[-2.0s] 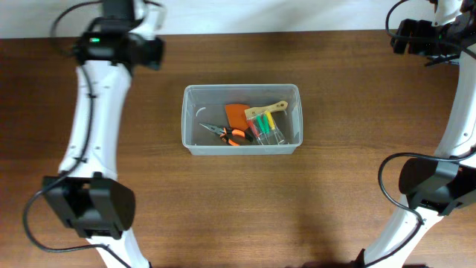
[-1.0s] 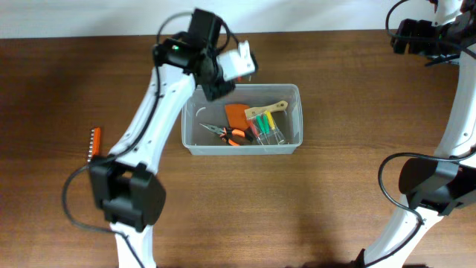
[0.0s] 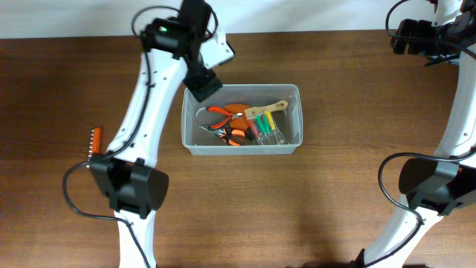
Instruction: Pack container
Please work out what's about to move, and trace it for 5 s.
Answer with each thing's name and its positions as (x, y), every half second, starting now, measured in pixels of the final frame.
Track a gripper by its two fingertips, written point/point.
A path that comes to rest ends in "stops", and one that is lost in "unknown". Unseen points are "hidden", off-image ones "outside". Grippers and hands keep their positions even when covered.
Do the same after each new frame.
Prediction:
red-handled cutting pliers: (225, 116) (225, 116) (225, 116) (225, 116) (225, 116) (225, 116) (225, 116) (225, 116) (225, 116) (225, 110) (225, 106)
orange socket rail: (94, 147) (94, 147) (94, 147) (94, 147) (94, 147) (94, 148) (112, 142) (155, 126) (198, 110) (219, 96) (219, 92)
clear plastic container: (242, 119) (242, 119) (242, 119) (242, 119) (242, 119) (242, 119) (242, 119) (242, 119) (242, 118) (240, 112) (239, 109)
robot's left gripper: (187, 63)/(209, 92) (99, 96)/(134, 102) (79, 133)/(109, 126) (87, 146)/(114, 140) (90, 148)/(111, 145) (98, 147)/(103, 146) (87, 118)/(92, 118) (183, 62)/(186, 66) (223, 98)/(223, 103) (219, 72)/(226, 103) (126, 16)/(165, 46)

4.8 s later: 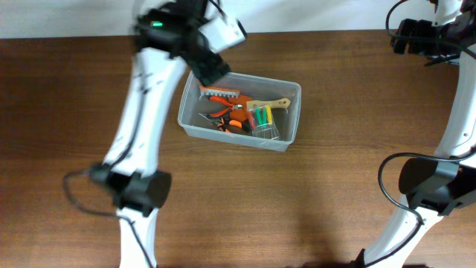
robot's left gripper: (194, 34)/(217, 68) (36, 45)/(86, 50) (5, 61)/(57, 57) (5, 61)/(57, 57) (5, 61)/(57, 57) (5, 61)/(57, 57) (5, 61)/(57, 57) (5, 61)/(57, 57) (5, 61)/(57, 57) (5, 61)/(57, 57) (11, 57)/(64, 56)
robot's right gripper: (392, 41)/(430, 48) (392, 41)/(430, 48) (392, 41)/(430, 48) (350, 29)/(391, 27) (342, 44)/(400, 22) (368, 110)/(427, 94) (334, 181)/(375, 170) (336, 189)/(374, 183) (330, 190)/(367, 184) stops

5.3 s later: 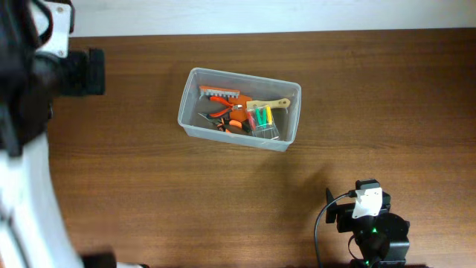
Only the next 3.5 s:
robot's left gripper: (35, 53)/(96, 59) (42, 125)/(107, 125) (104, 173)/(147, 170) (112, 181)/(152, 177) stops

